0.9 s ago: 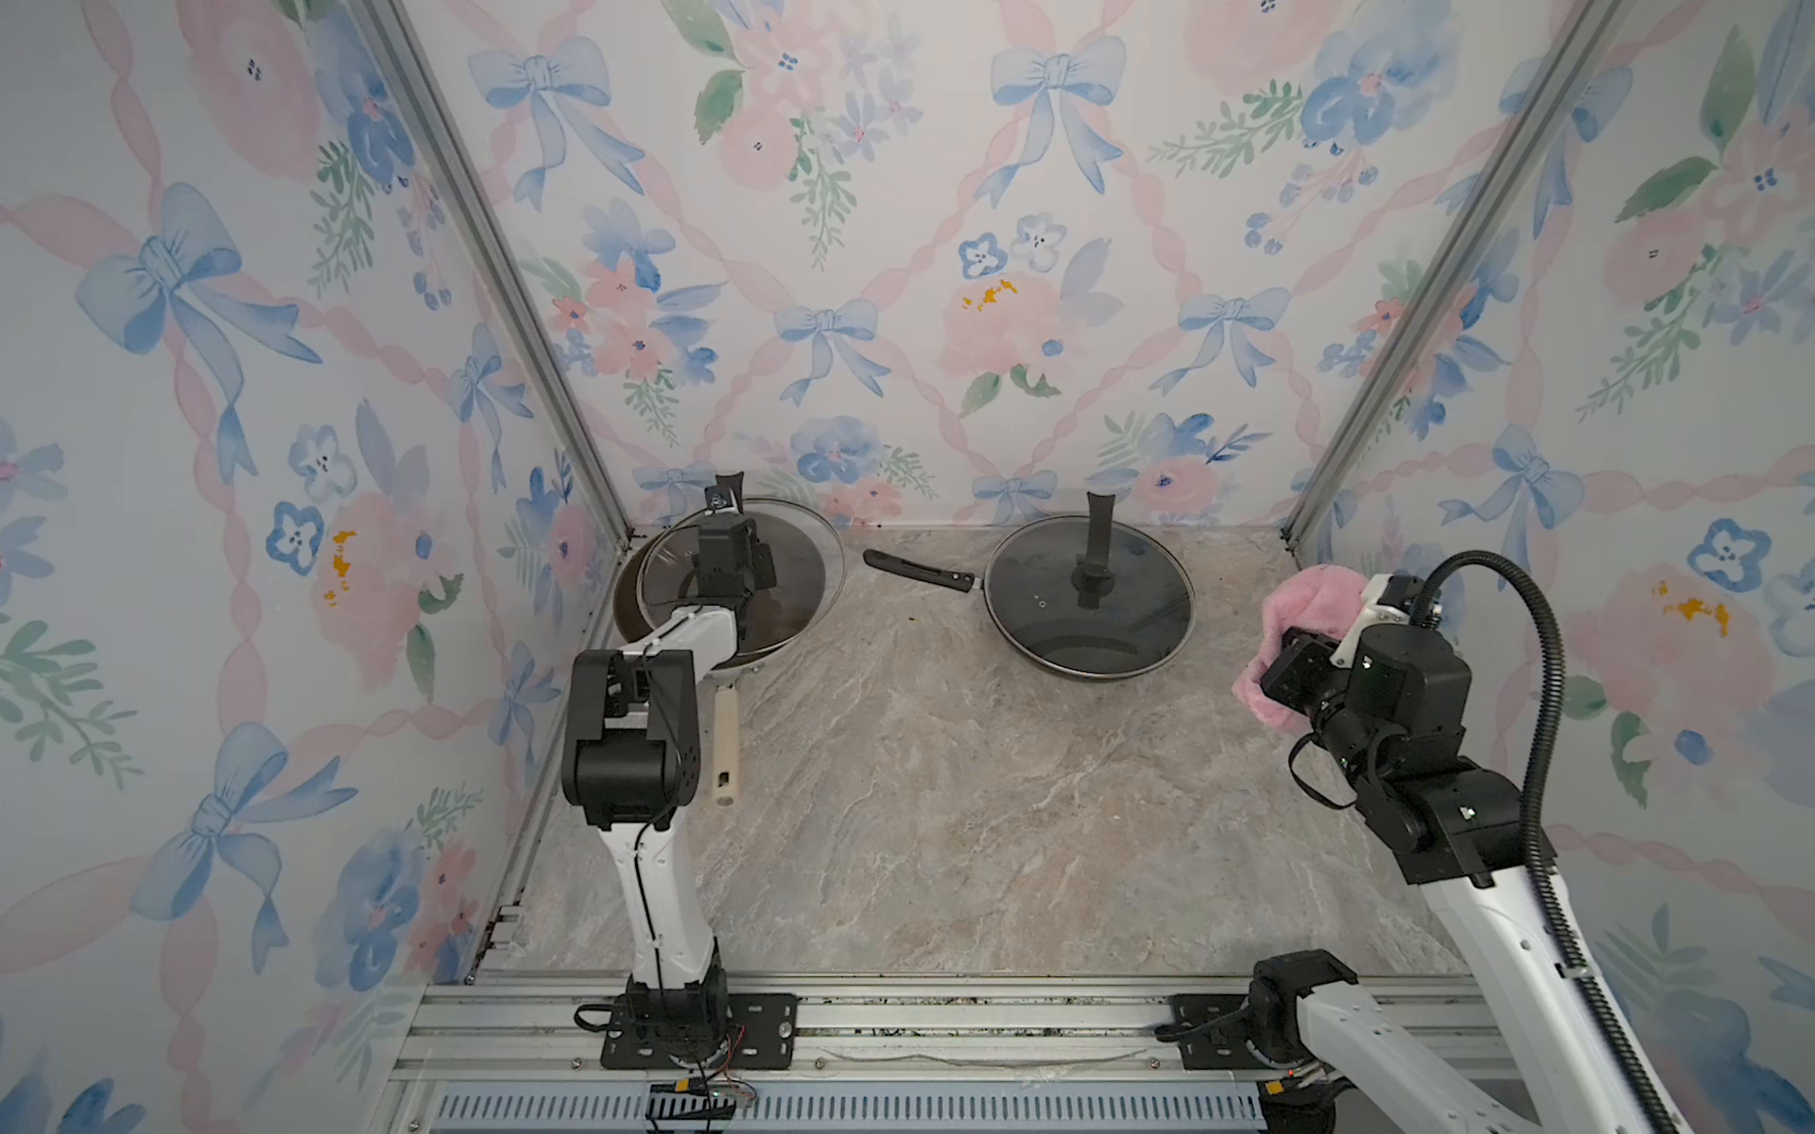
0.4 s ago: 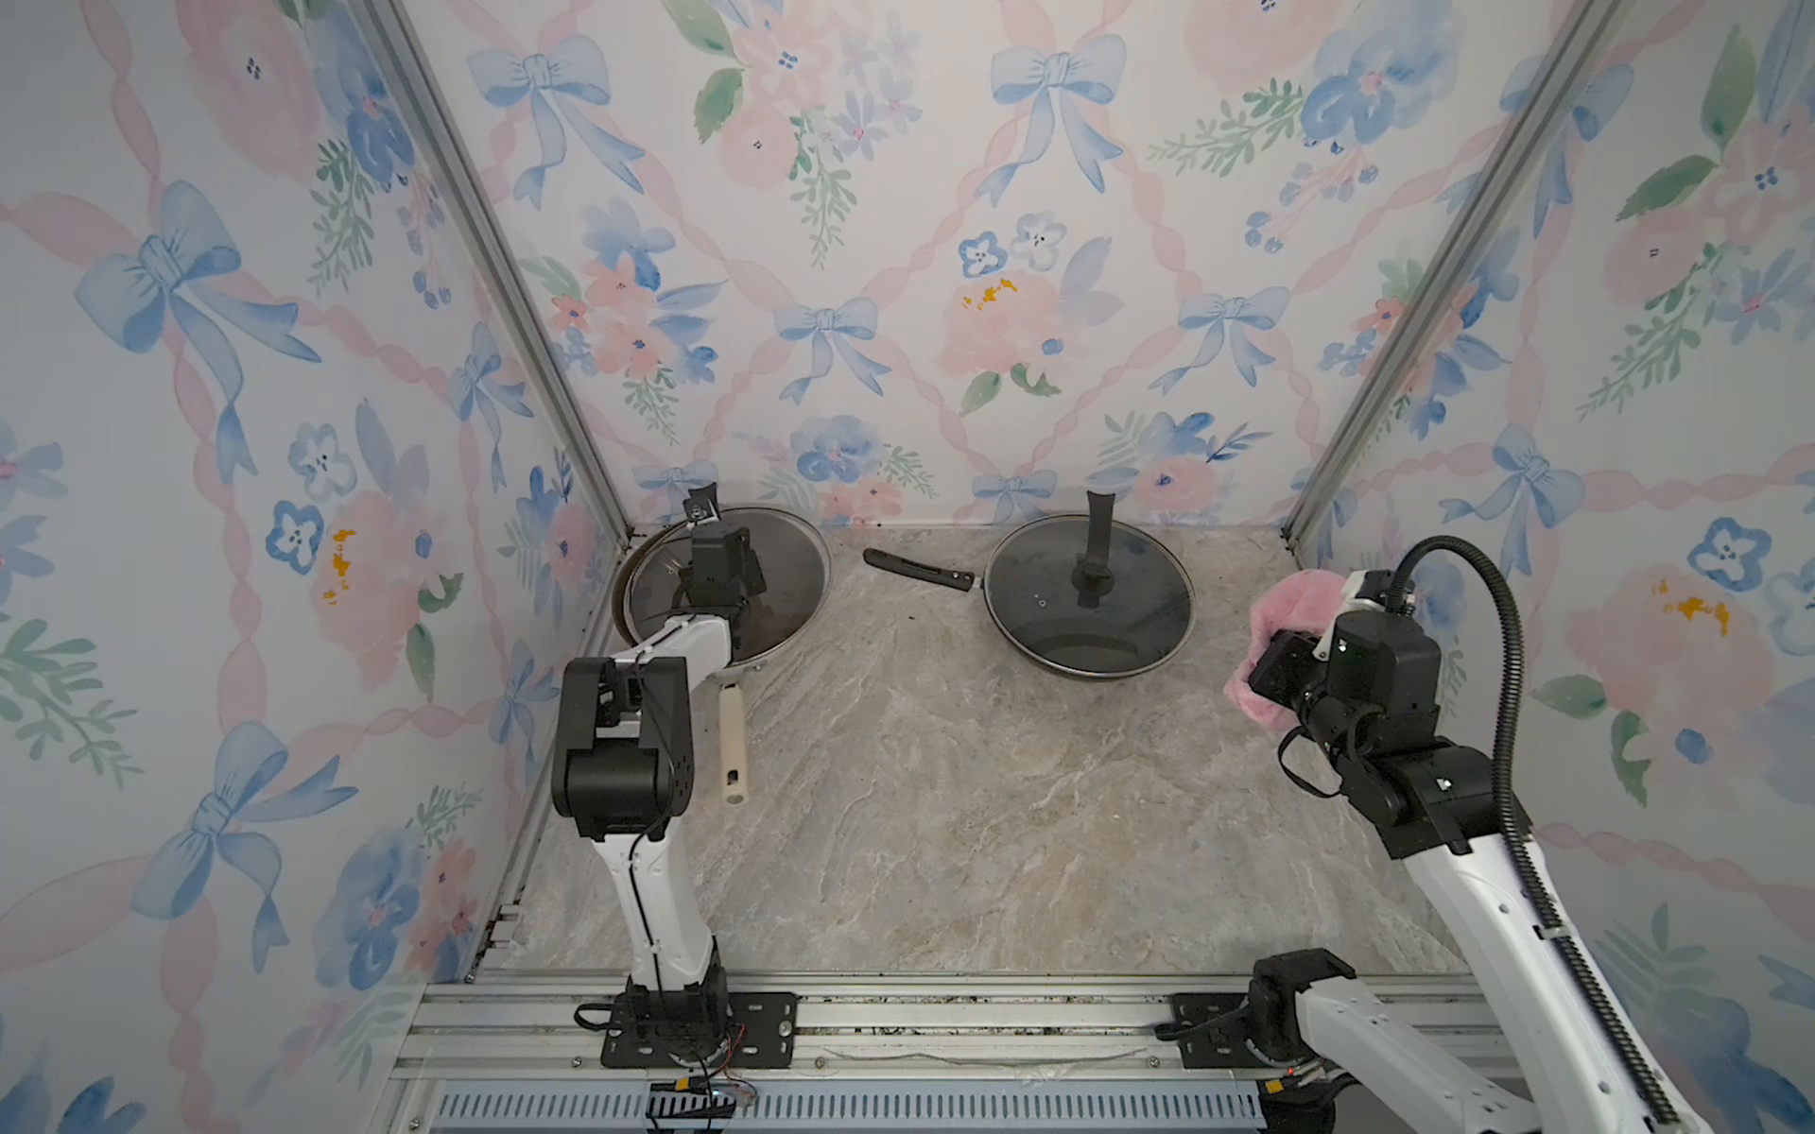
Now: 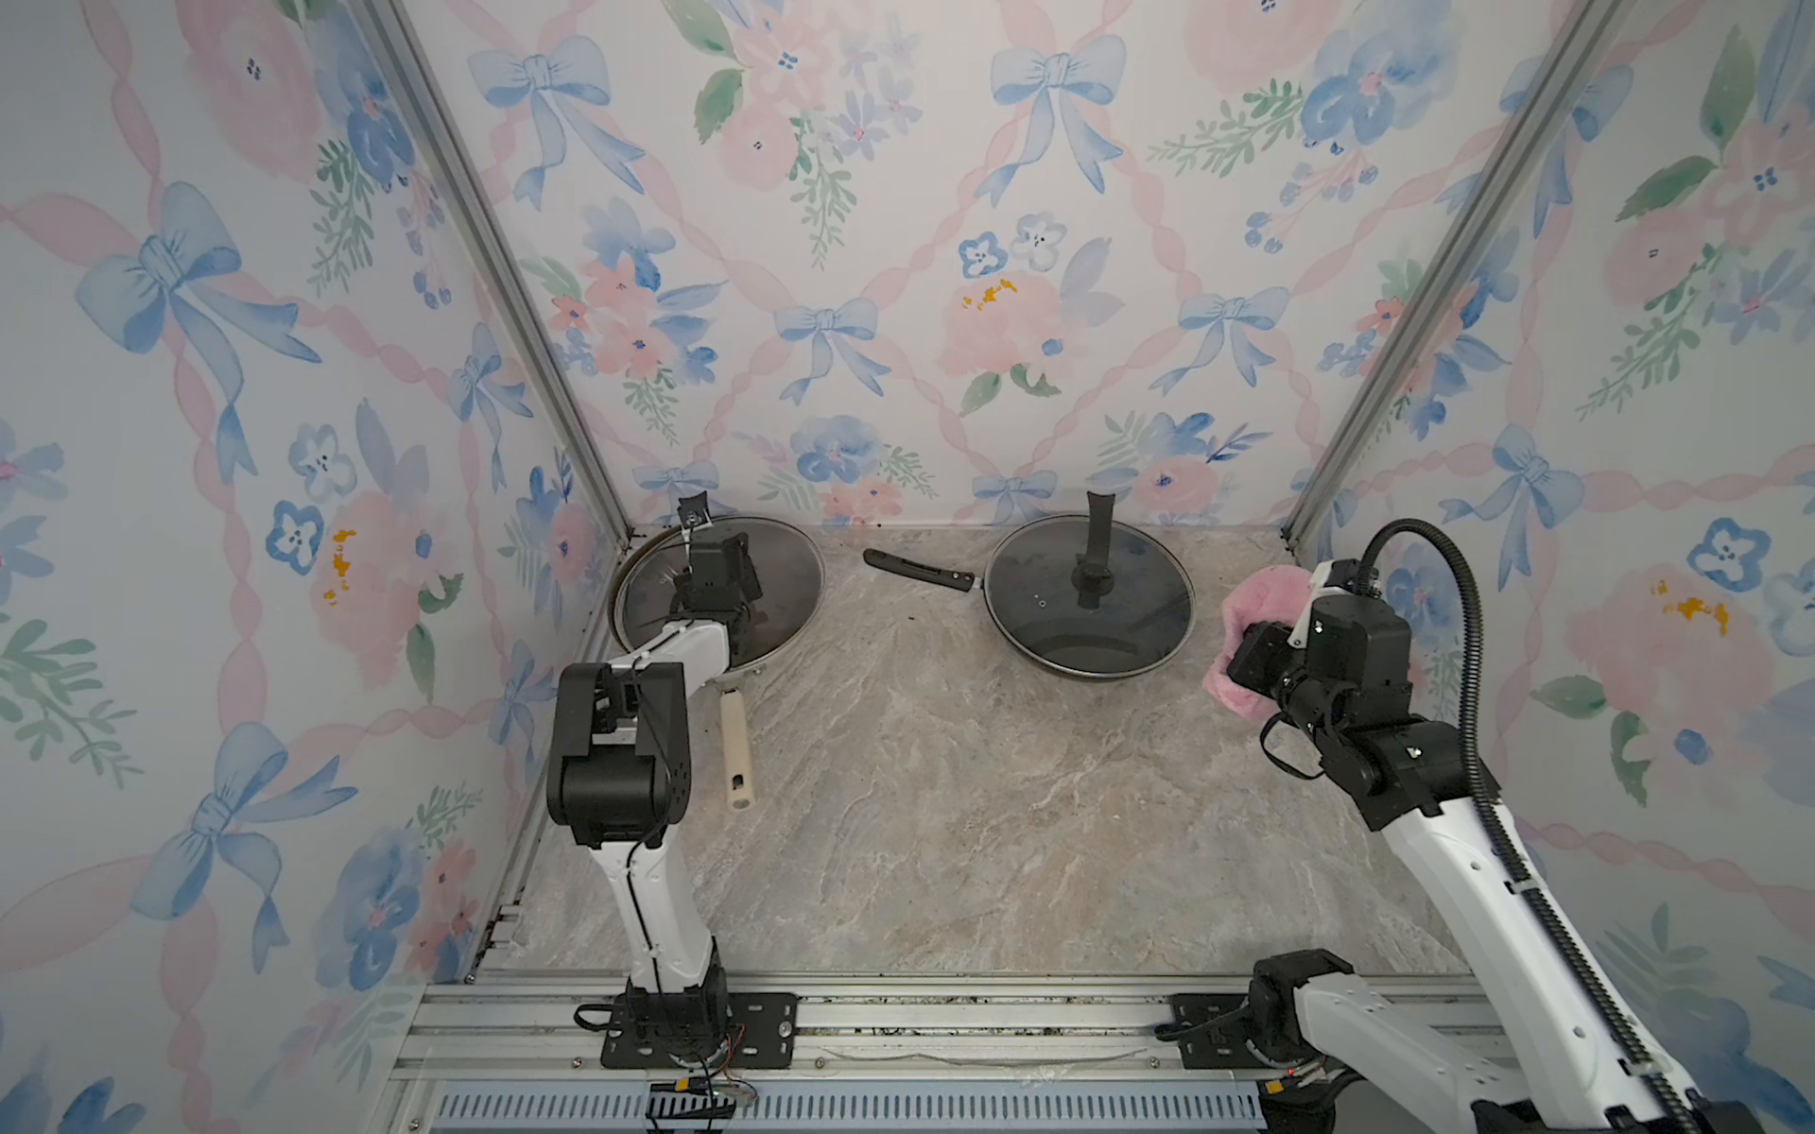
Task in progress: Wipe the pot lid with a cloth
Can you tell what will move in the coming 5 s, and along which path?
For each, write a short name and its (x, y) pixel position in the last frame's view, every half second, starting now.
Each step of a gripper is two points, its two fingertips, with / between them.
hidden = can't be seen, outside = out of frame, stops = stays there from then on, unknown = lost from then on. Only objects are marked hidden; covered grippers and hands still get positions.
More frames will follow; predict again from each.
pink cloth: (1265, 638) (1219, 632) (1194, 627) (1161, 618) (1138, 615) (1128, 612) (1122, 610) (1119, 611) (1116, 612) (1106, 609) (1034, 615)
robot's right gripper: (1252, 630)/(1259, 634) (1206, 627)/(1213, 630) (1183, 620)/(1190, 623) (1148, 612)/(1155, 614) (1125, 607)/(1131, 609) (1117, 609)/(1123, 610) (1112, 603)/(1119, 604) (1109, 605)/(1116, 606) (1107, 608)/(1114, 609) (1102, 604)/(1109, 605) (1047, 610)/(1053, 610)

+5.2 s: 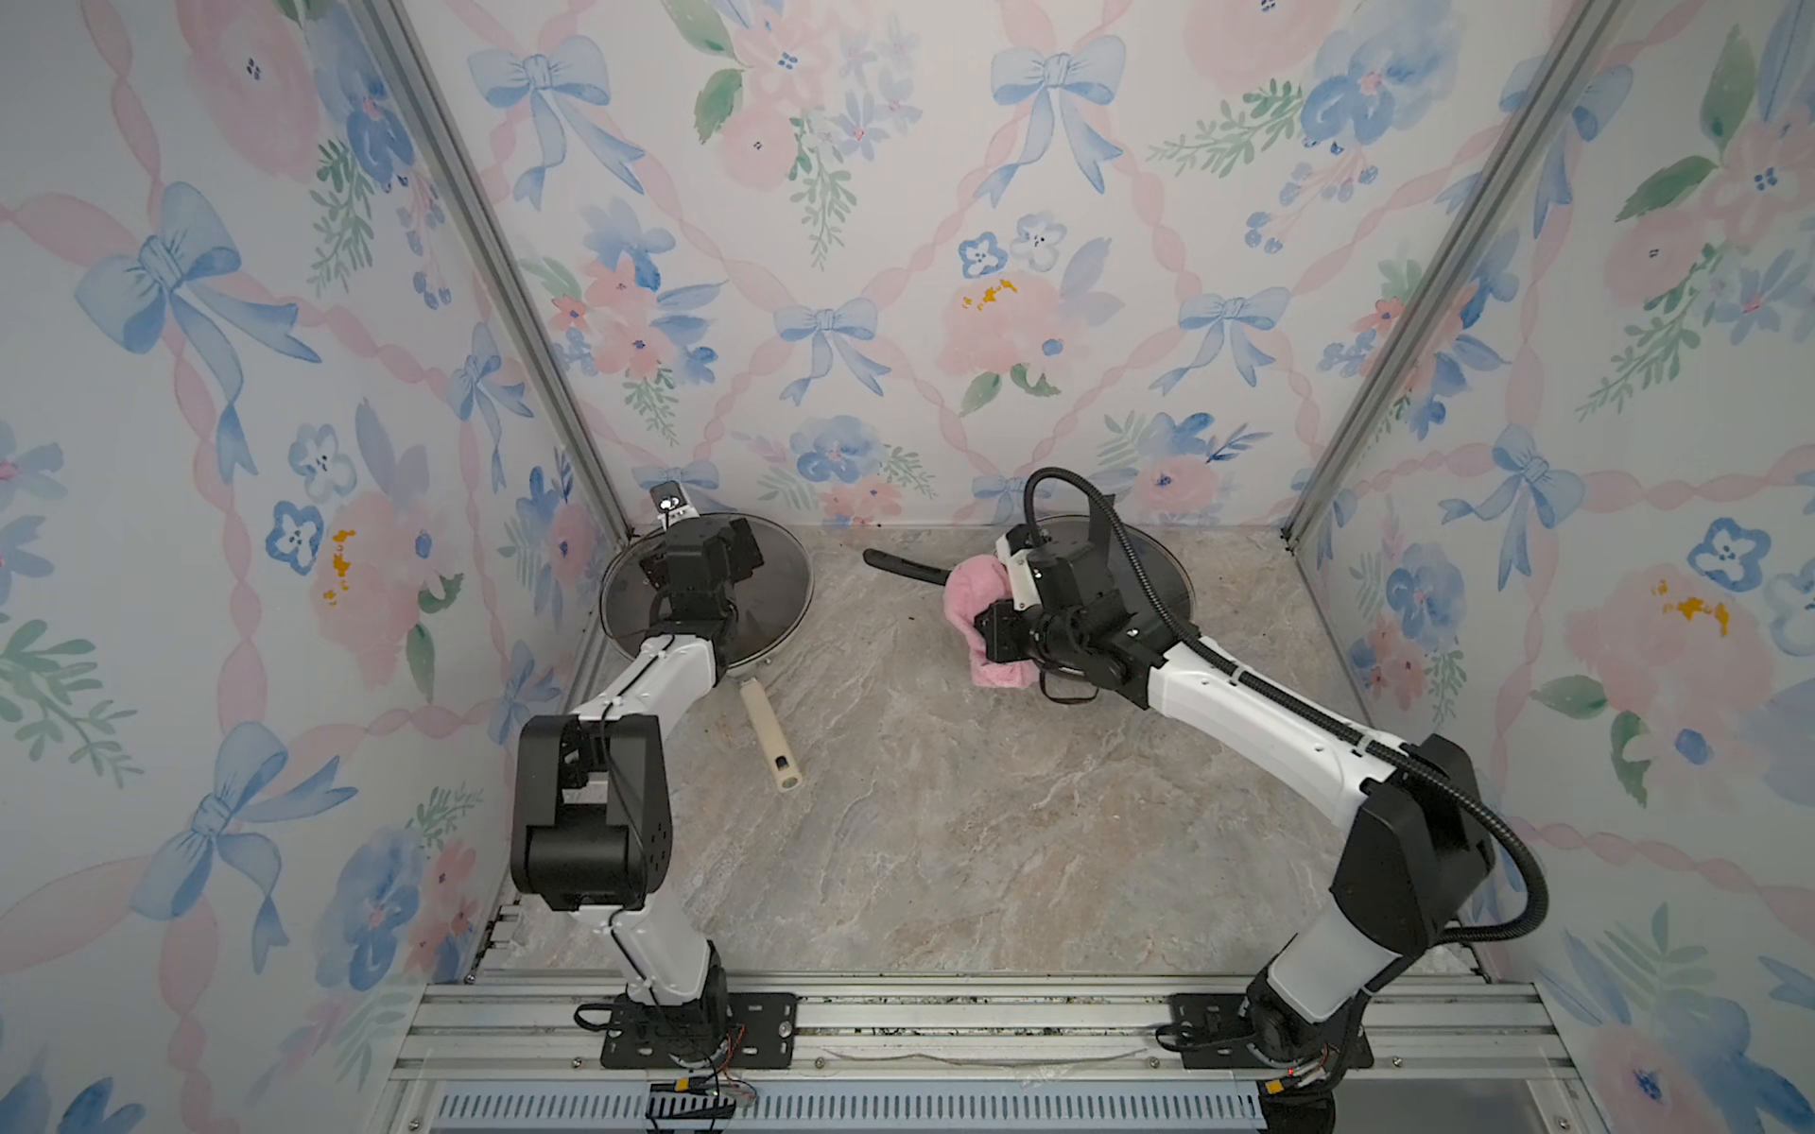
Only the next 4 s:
pink cloth: (990, 621) (916, 785) (925, 672) (912, 710) (915, 723) stops
robot's left gripper: (668, 544)/(734, 521) (663, 587)/(741, 571) (693, 627)/(770, 621) (852, 647)/(900, 668) (825, 633)/(893, 654) (661, 730)/(737, 712) (684, 711)/(754, 699) (699, 689)/(769, 685) (700, 687)/(770, 683)
robot's right gripper: (976, 622)/(983, 621) (897, 740)/(950, 702) (874, 613)/(933, 587) (877, 599)/(924, 594) (944, 584)/(1002, 579) (1267, 658)/(1344, 701) (1261, 688)/(1341, 722) (1208, 704)/(1282, 720) (1178, 687)/(1247, 695)

